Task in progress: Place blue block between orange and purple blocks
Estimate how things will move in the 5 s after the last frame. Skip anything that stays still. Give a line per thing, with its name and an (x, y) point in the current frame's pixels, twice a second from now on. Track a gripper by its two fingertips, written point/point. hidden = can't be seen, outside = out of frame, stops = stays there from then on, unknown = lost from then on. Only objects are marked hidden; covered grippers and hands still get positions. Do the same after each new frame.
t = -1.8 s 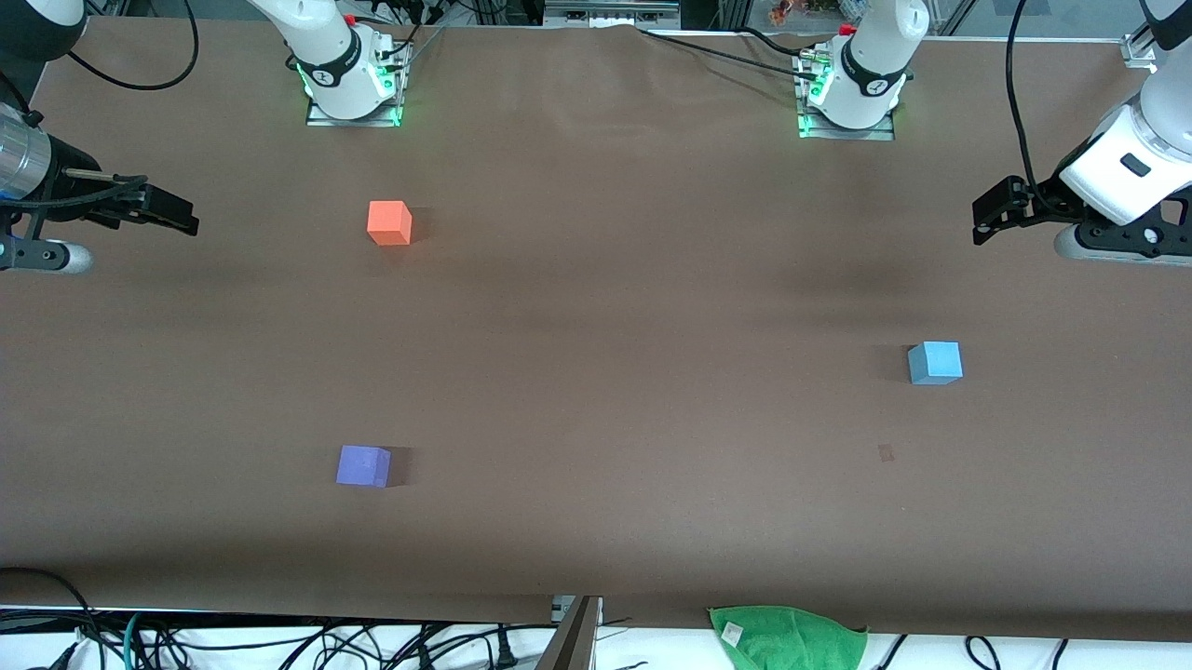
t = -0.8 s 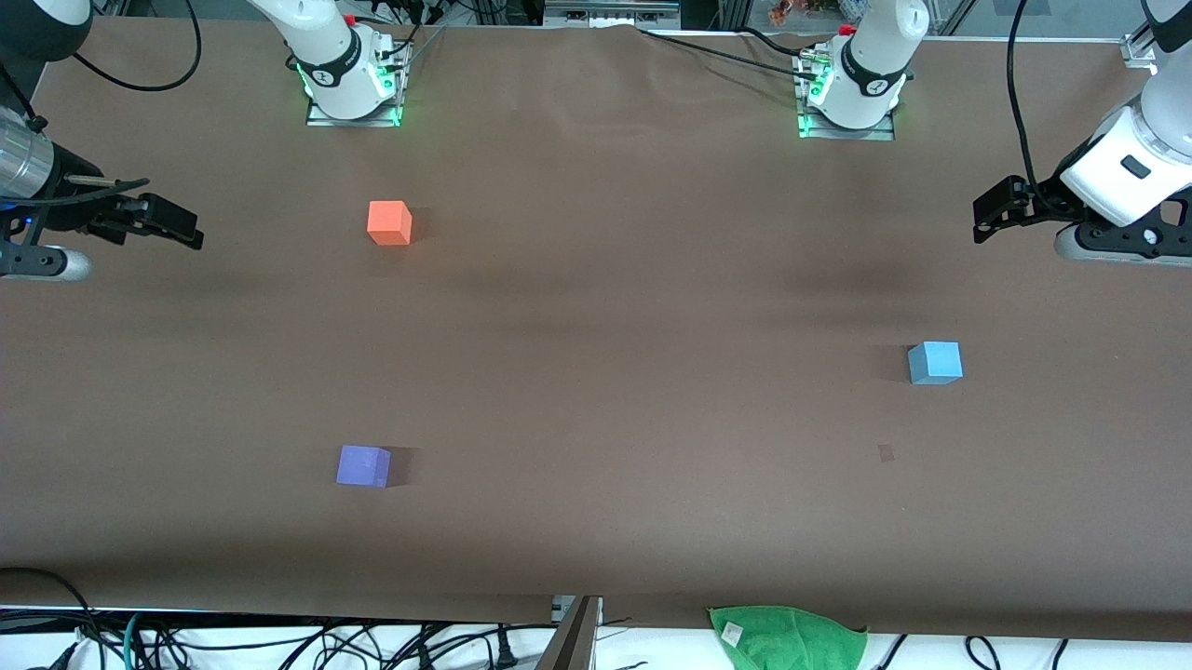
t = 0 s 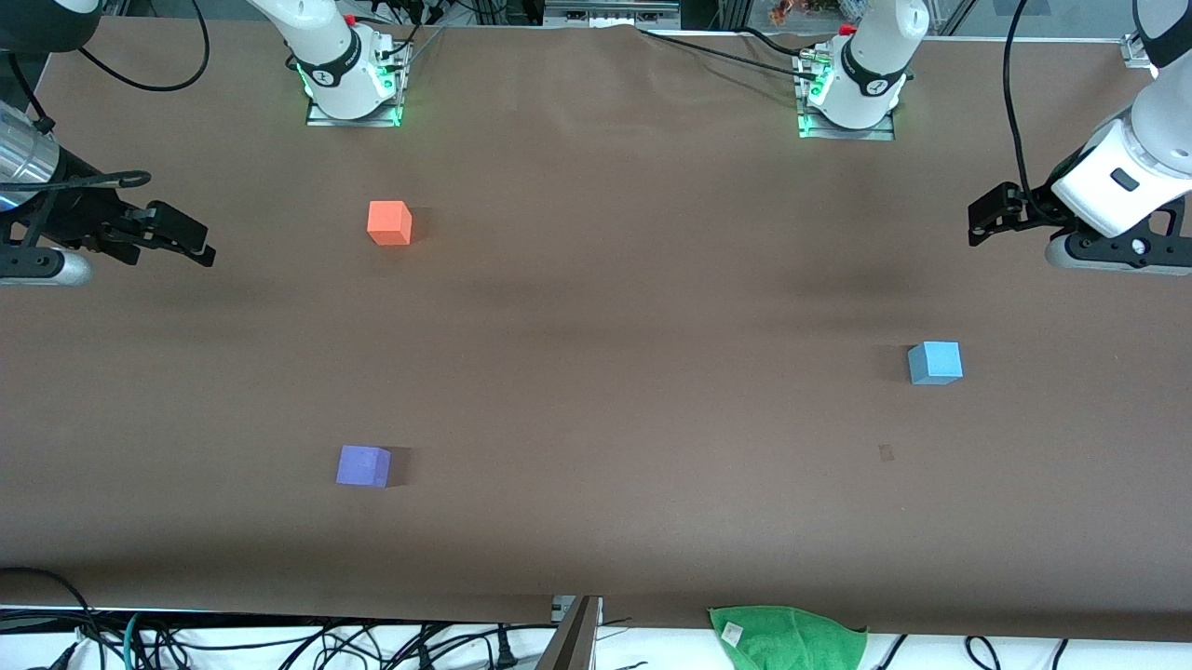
blue block: (935, 363) (935, 363) (935, 363) (935, 363) (935, 363) (935, 363) (935, 363) (934, 372) (862, 353) (821, 342) hidden
robot's left gripper: (973, 238)/(1048, 244) (971, 249)/(1044, 253) (985, 274)/(1056, 276) (964, 341)/(1027, 341) (929, 370)/(984, 372) (918, 372)/(968, 374) (913, 367)/(943, 368) (918, 375)/(949, 377) (901, 360)/(936, 365) (712, 323)/(746, 325) (620, 319)/(650, 320)

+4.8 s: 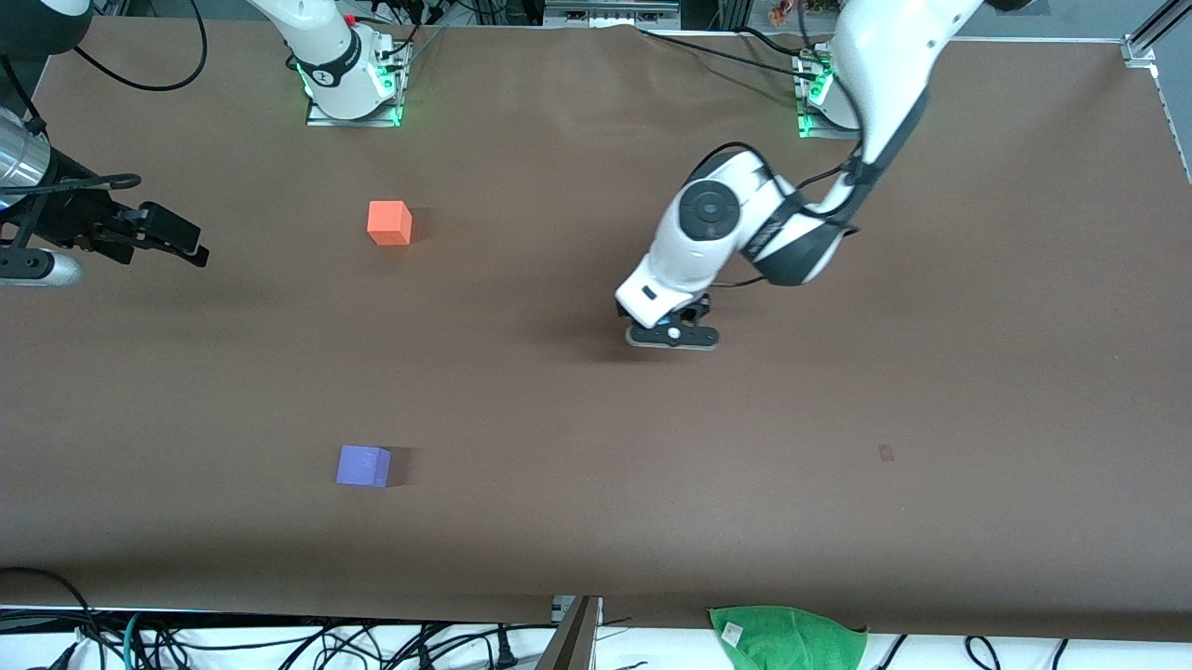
blue block: hidden hidden (626, 320) (626, 320) (626, 320) (626, 320) hidden hidden hidden hidden (433, 360)
robot's left gripper: (635, 320)/(667, 321) (609, 318)/(638, 318) (598, 324)/(646, 323) (632, 323)/(688, 317) (798, 320)/(866, 315) (909, 277)/(988, 272) (964, 269)/(1036, 273) (966, 239)/(1040, 245) stops
robot's right gripper: (134, 257)/(202, 260) (133, 258)/(202, 260) (141, 263)/(208, 266) (187, 289)/(249, 292) (267, 295)/(329, 297) (485, 310)/(541, 315) (592, 321)/(643, 323) (603, 321)/(652, 319) (598, 328)/(640, 326) (538, 368)/(569, 368) (389, 368)/(421, 366)

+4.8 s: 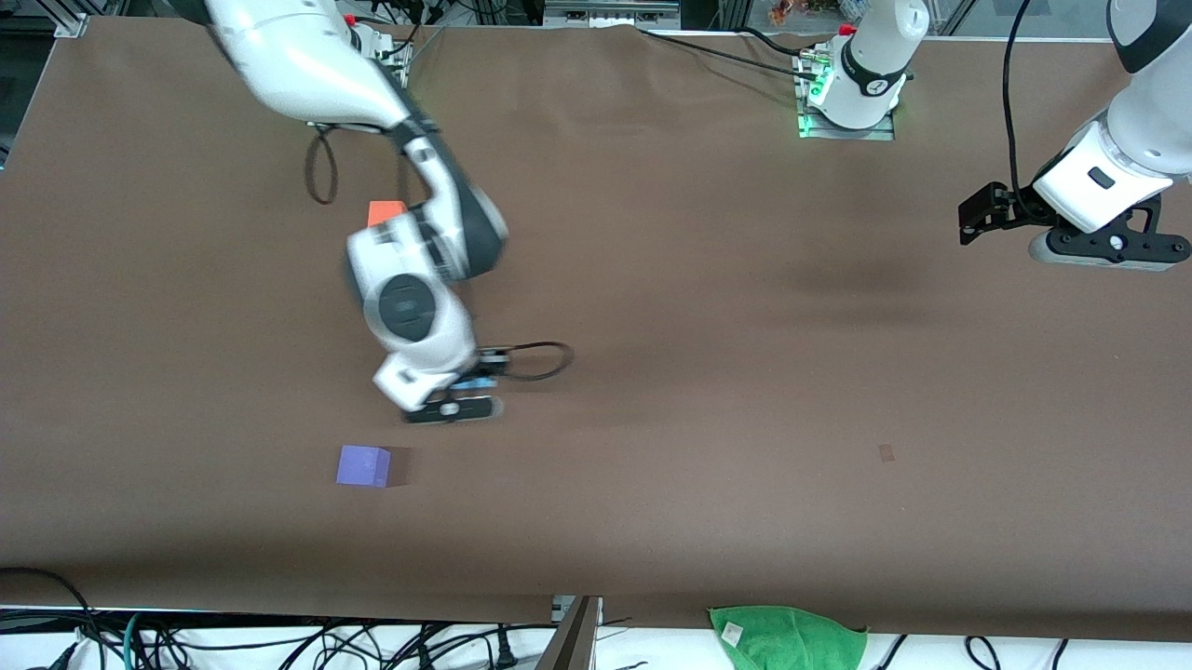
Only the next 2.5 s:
blue block: (473, 376) (380, 337) stops
robot's right gripper: (451, 378)/(483, 375) (361, 341)/(391, 341) (358, 340)/(387, 341) (355, 342)/(391, 344) (328, 343)/(381, 346) (247, 292)/(314, 297)

